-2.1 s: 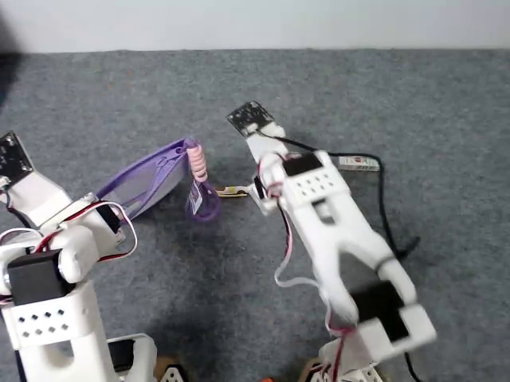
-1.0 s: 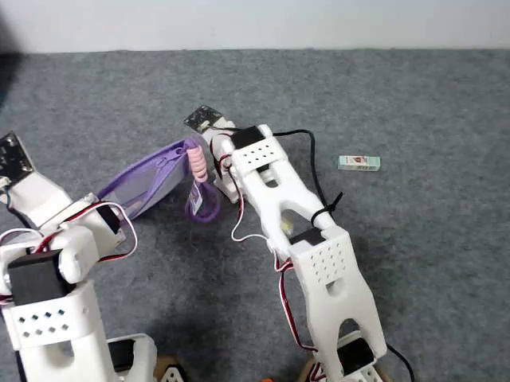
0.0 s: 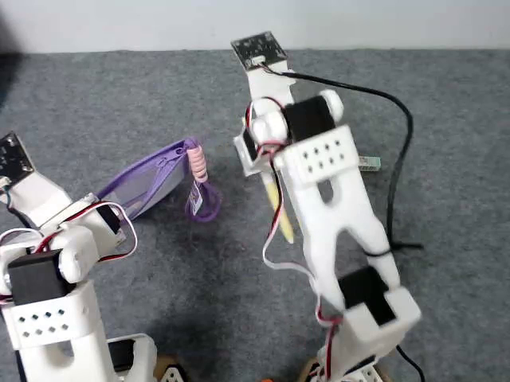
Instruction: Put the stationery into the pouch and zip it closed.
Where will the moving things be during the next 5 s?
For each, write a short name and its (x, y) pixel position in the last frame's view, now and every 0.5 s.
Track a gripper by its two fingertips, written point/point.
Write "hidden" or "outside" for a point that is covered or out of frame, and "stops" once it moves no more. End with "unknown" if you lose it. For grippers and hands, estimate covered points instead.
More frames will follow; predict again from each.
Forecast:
yellow pen: (268, 181) (208, 176) (131, 147) (99, 113) (117, 123) (145, 155) (173, 187) (140, 164) (122, 154) hidden (140, 206)
right gripper: (257, 166)/(266, 161) (189, 157)/(204, 149) (106, 127)/(126, 118) (73, 94)/(95, 85) (94, 103)/(115, 95) (124, 136)/(146, 127) (154, 169)/(176, 159) (121, 150)/(140, 139) (112, 154)/(135, 134) (171, 165)/(190, 136) (274, 155)/(277, 142)

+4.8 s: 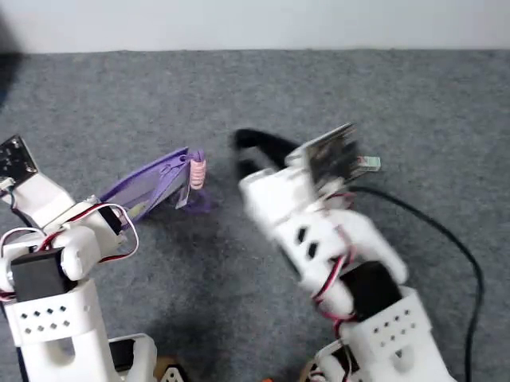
green and white eraser: (359, 163) hidden hidden hidden hidden hidden hidden hidden hidden hidden (204, 157)
right gripper: (237, 151)/(237, 131) (319, 163)/(328, 154) (355, 176)/(369, 157) (358, 175)/(377, 150) (356, 177)/(376, 151) (353, 177)/(374, 152) (345, 176)/(365, 153) (343, 172)/(356, 156) (339, 170)/(350, 157) (284, 168)/(298, 158) (190, 162)/(213, 152)

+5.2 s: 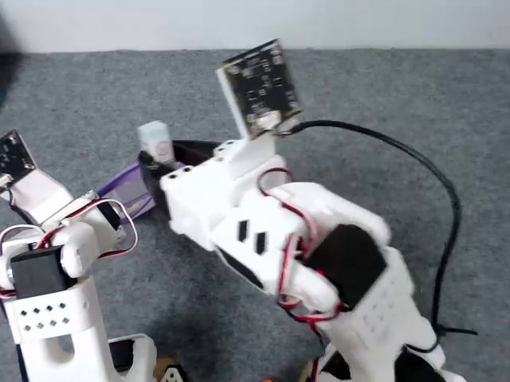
green and white eraser: (161, 151) (143, 156) (130, 163) (137, 172) (148, 176) (139, 193) stops
right gripper: (140, 154)/(170, 142) (124, 158)/(151, 147) (112, 163)/(137, 152) (125, 175)/(147, 161) (158, 189)/(173, 172) (172, 196)/(176, 183) (178, 188)/(197, 173) (181, 179)/(205, 166) (178, 172)/(197, 163) (182, 172)/(201, 161) (186, 173)/(211, 159)

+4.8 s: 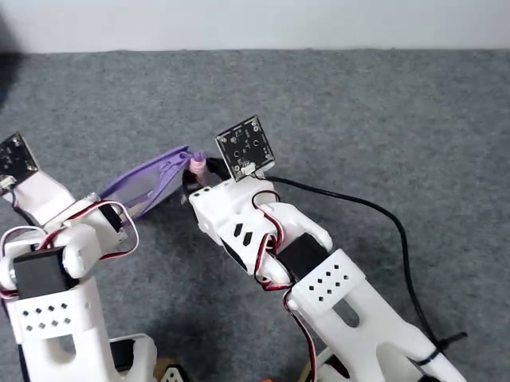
purple mesh zipper pouch: (144, 184) (145, 184) (144, 183) (148, 185) (159, 192) (222, 203) (258, 206) (259, 192) (259, 189) (261, 181) (266, 177)
yellow pen: (139, 205) (139, 205) (138, 205) (143, 201) (155, 192) hidden (227, 209) (231, 197) (231, 197) hidden hidden
green and white eraser: (137, 192) (137, 192) (137, 192) (137, 192) hidden hidden (257, 188) (255, 183) (255, 183) hidden hidden
left gripper: (111, 209)/(116, 214) (111, 209)/(116, 214) (111, 209)/(116, 214) (117, 196)/(123, 199) (132, 162)/(141, 161) (167, 159)/(223, 153) (162, 183)/(221, 187) (160, 212)/(217, 230) (192, 214)/(238, 237) (213, 195)/(245, 217) (237, 199)/(249, 211)
right gripper: (186, 172)/(206, 160) (187, 175)/(219, 157) (182, 169)/(203, 157) (185, 192)/(204, 181) (202, 256)/(221, 240) (220, 266)/(240, 251) (240, 239)/(262, 227) (245, 217)/(267, 206) (245, 217)/(267, 205) (245, 218)/(268, 205) (256, 208)/(277, 195)

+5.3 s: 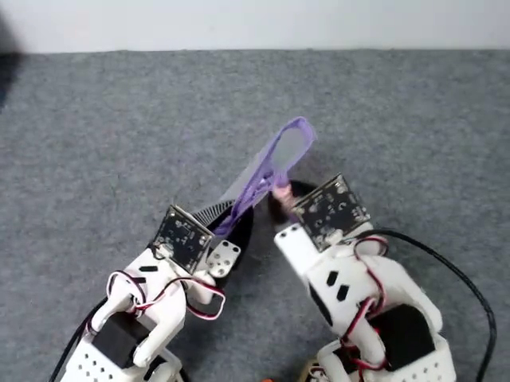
purple mesh zipper pouch: (265, 175) (257, 172) (295, 164) (288, 168) (266, 175) (280, 183) (303, 190) (318, 203) (322, 215) (308, 210) (306, 207)
yellow pen: hidden hidden (292, 171) (277, 179) hidden hidden (300, 222) (300, 228) (298, 234) (289, 230) hidden
green and white eraser: hidden hidden (274, 162) (266, 163) (250, 168) (260, 172) (275, 177) (290, 191) (301, 207) (297, 209) hidden
left gripper: (238, 200)/(252, 205) (232, 199)/(245, 204) (230, 203)/(236, 206) (227, 196)/(256, 209) (233, 194)/(278, 215) (234, 197)/(281, 219) (234, 202)/(280, 223) (253, 215)/(297, 240) (281, 231)/(322, 261) (289, 235)/(329, 266) (287, 231)/(312, 249)
right gripper: (269, 194)/(289, 181) (295, 136)/(315, 123) (355, 110)/(369, 101) (326, 112)/(344, 102) (277, 128)/(295, 112) (297, 138)/(315, 123) (335, 146)/(353, 134) (357, 169)/(379, 163) (361, 194)/(388, 197) (333, 192)/(361, 197) (322, 190)/(350, 196)

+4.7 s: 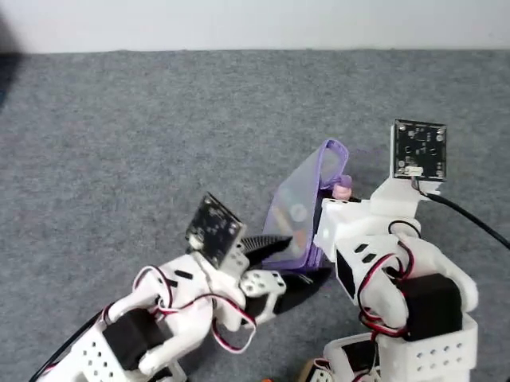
purple mesh zipper pouch: (303, 208) (308, 205) (309, 205) (308, 207) (306, 206) (314, 200) (329, 194) (333, 198) (315, 200) (305, 204) (302, 207)
left gripper: (292, 236)/(332, 268) (283, 227)/(298, 236) (290, 232)/(304, 240) (292, 233)/(308, 244) (286, 229)/(302, 242) (278, 221)/(291, 228) (272, 214)/(280, 219) (271, 210)/(279, 215) (277, 211)/(309, 236) (280, 216)/(316, 243) (280, 219)/(300, 231)
right gripper: (322, 191)/(351, 197) (323, 189)/(349, 195) (316, 205)/(343, 209) (313, 210)/(340, 215) (306, 211)/(334, 215) (331, 194)/(359, 197) (392, 166)/(419, 170) (414, 158)/(440, 162) (376, 155)/(401, 154) (355, 158)/(379, 154) (348, 167)/(371, 163)

